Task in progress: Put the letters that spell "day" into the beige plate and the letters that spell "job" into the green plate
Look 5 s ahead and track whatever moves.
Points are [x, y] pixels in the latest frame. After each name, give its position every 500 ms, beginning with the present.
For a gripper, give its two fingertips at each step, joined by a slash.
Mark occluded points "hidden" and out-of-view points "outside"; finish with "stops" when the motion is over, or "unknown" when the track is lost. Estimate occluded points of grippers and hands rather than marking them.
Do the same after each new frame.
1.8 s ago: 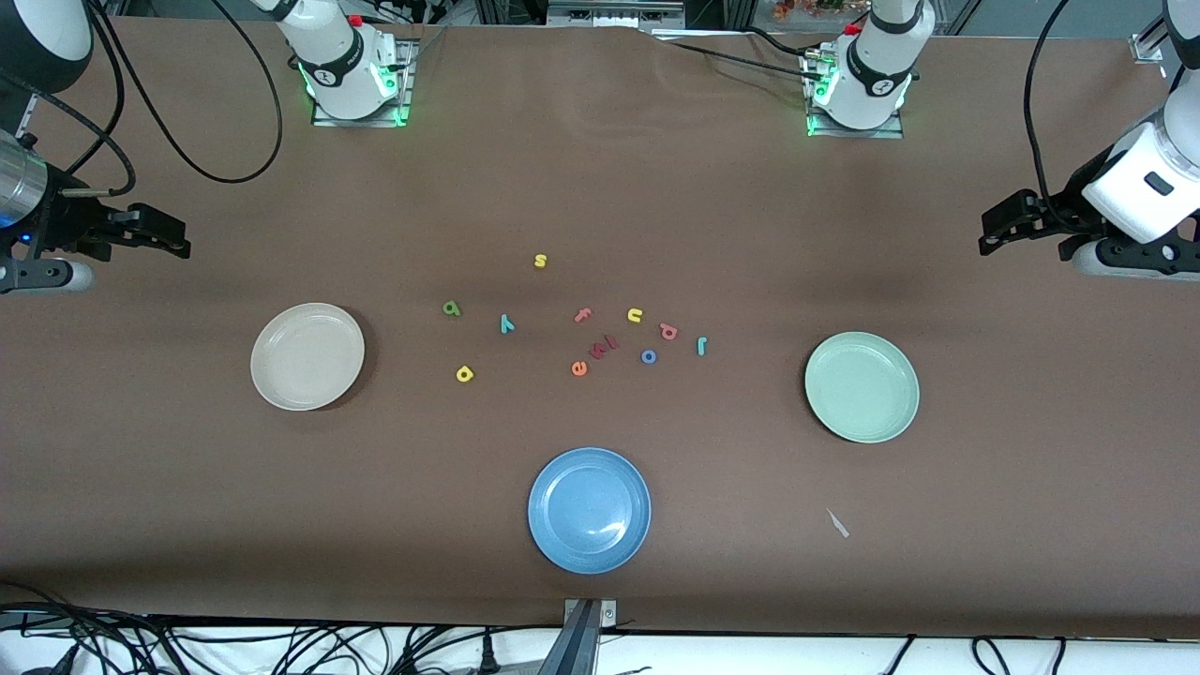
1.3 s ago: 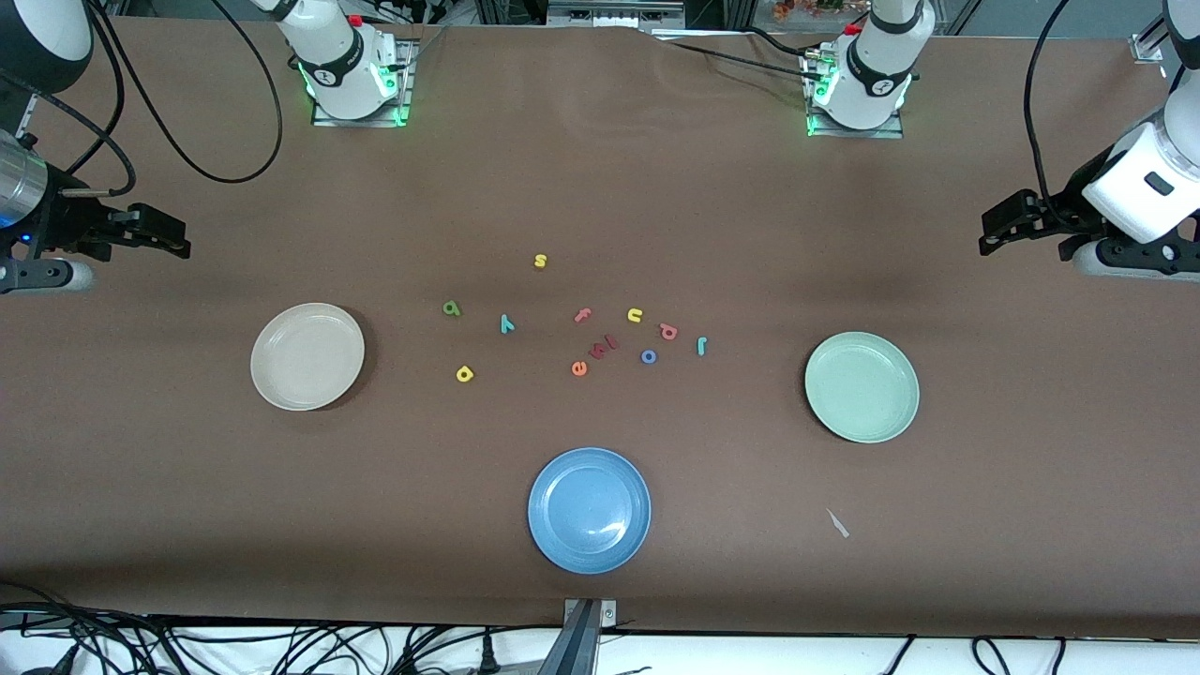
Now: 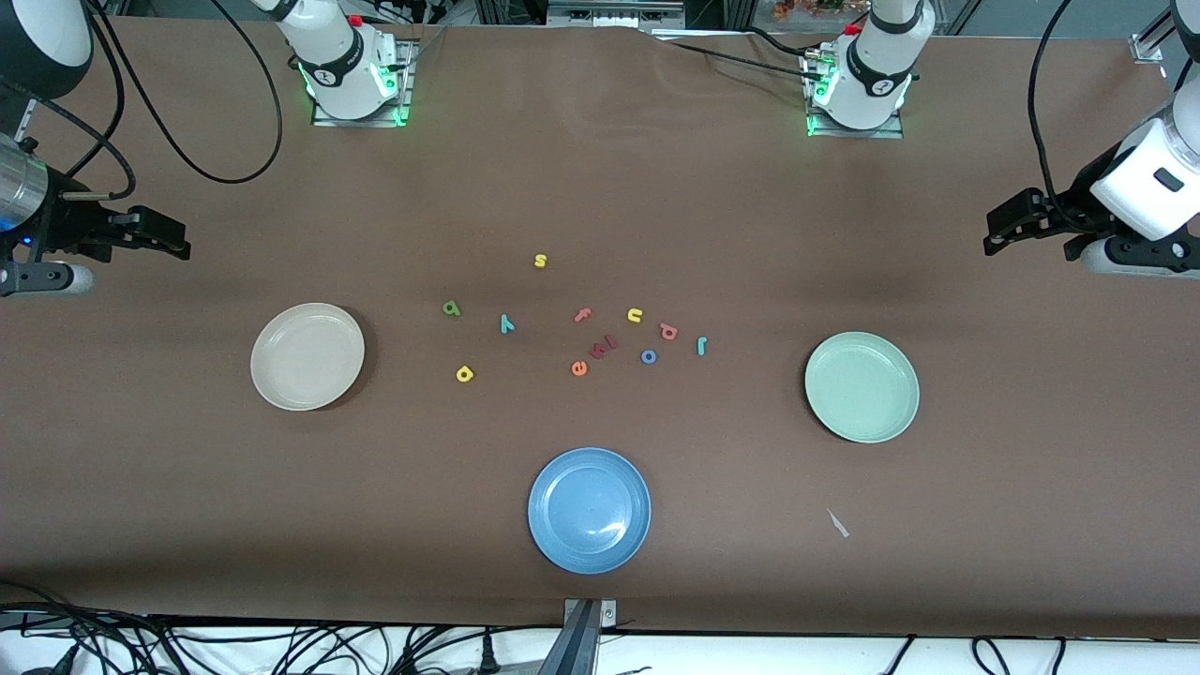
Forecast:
robot's left gripper: [988, 245]/[1066, 248] [991, 245]/[1069, 248] [996, 246]/[1074, 248] [997, 245]/[1076, 248] [991, 244]/[1070, 248] [959, 239]/[1038, 248] [898, 229]/[975, 245] [845, 250]/[913, 269] [811, 245]/[874, 267] [755, 260]/[810, 285] [706, 299]/[755, 322]
robot's right gripper: [115, 256]/[186, 253] [115, 256]/[186, 254] [115, 256]/[187, 254] [119, 255]/[190, 252] [128, 255]/[199, 251] [176, 258]/[246, 247] [222, 272]/[286, 255] [290, 274]/[350, 251] [326, 283]/[382, 258] [366, 295]/[417, 270] [391, 298]/[439, 274]

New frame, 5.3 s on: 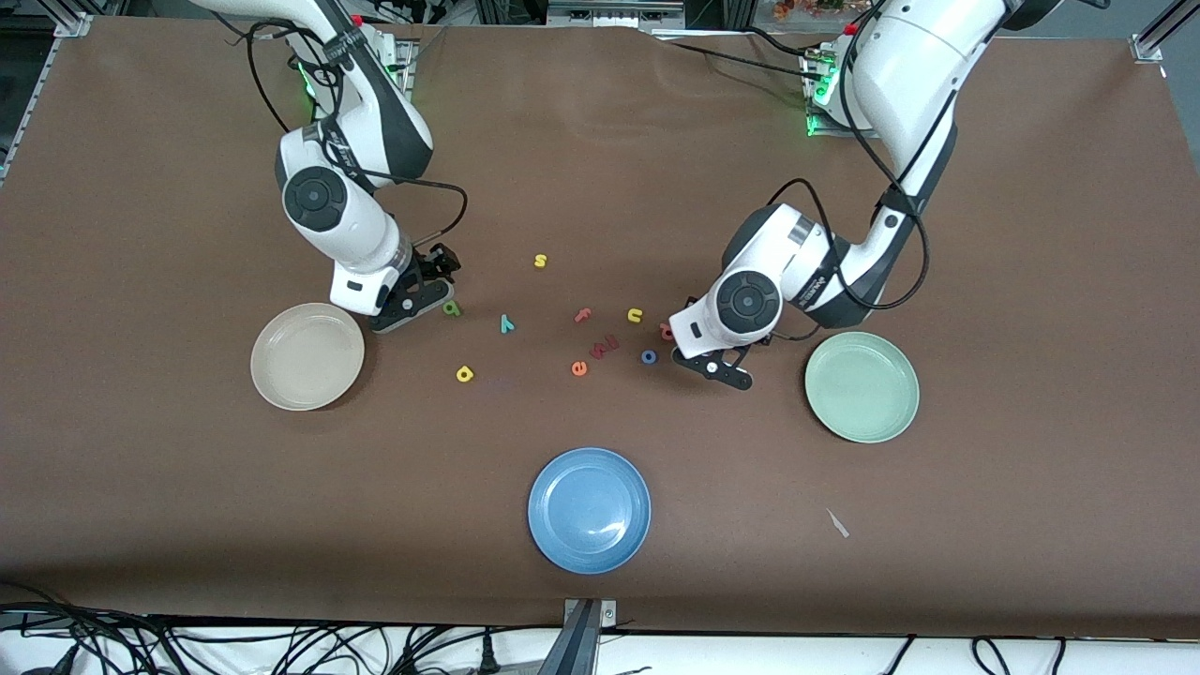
robot's left gripper: [709, 313]/[745, 327] [697, 330]/[721, 336] [697, 334]/[714, 339] [695, 335]/[713, 340] [700, 339]/[707, 340] [709, 336]/[714, 337] [760, 336]/[766, 337] [829, 349]/[835, 350] [863, 360]/[868, 362] [860, 362]/[866, 363] [846, 360]/[883, 370]
robot's right gripper: [401, 304]/[447, 281] [409, 311]/[452, 285] [422, 321]/[463, 295] [429, 327]/[465, 297] [435, 328]/[461, 303] [439, 327]/[458, 308] [445, 324]/[455, 314] [445, 323]/[455, 314] [436, 322]/[447, 313] [406, 323]/[417, 313] [344, 327]/[358, 319]

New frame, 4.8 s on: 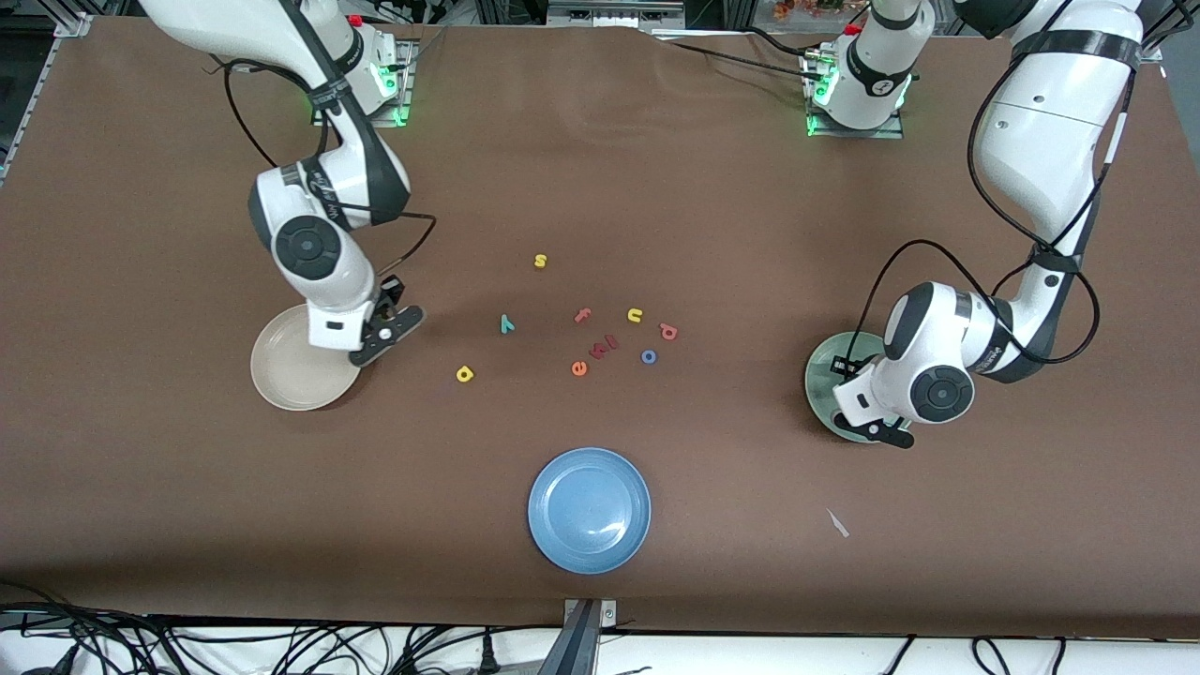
robot's left gripper: [853, 360]/[874, 366] [837, 351]/[888, 366] [809, 349]/[860, 368] [773, 347]/[825, 365] [717, 334]/[770, 342] [681, 342]/[732, 346] [670, 340]/[719, 332] [665, 335]/[710, 318] [682, 347]/[724, 324] [675, 345]/[705, 309] [664, 349]/[685, 307]
robot's right gripper: [369, 326]/[382, 317] [314, 329]/[328, 322] [286, 342]/[301, 337] [283, 349]/[310, 340] [284, 353]/[333, 337] [325, 358]/[372, 338] [365, 362]/[410, 338] [391, 367]/[435, 340] [416, 376]/[457, 346] [424, 391]/[463, 357] [445, 386]/[481, 352]

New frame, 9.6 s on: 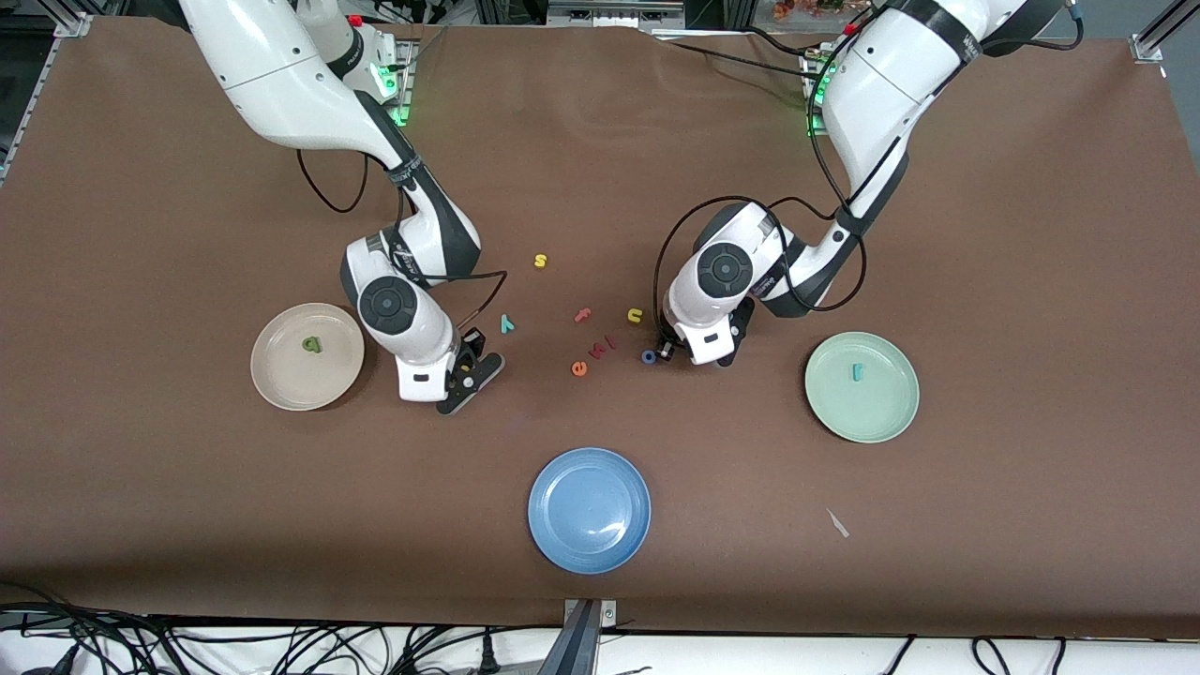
robot's left gripper: [666, 336]/[670, 324] [695, 337]/[700, 326] [763, 335]/[774, 326] [817, 348]/[831, 343] [849, 366]/[863, 365] [832, 366]/[848, 366] [824, 376]/[871, 379] [739, 347]/[791, 362] [677, 328]/[724, 348] [639, 337]/[683, 356] [638, 346]/[673, 360]
robot's right gripper: [458, 379]/[469, 369] [448, 370]/[462, 363] [389, 368]/[404, 365] [340, 356]/[355, 353] [303, 335]/[318, 332] [293, 334]/[329, 327] [310, 334]/[361, 325] [388, 319]/[438, 317] [473, 312]/[522, 311] [481, 322]/[528, 321] [482, 325]/[530, 319]

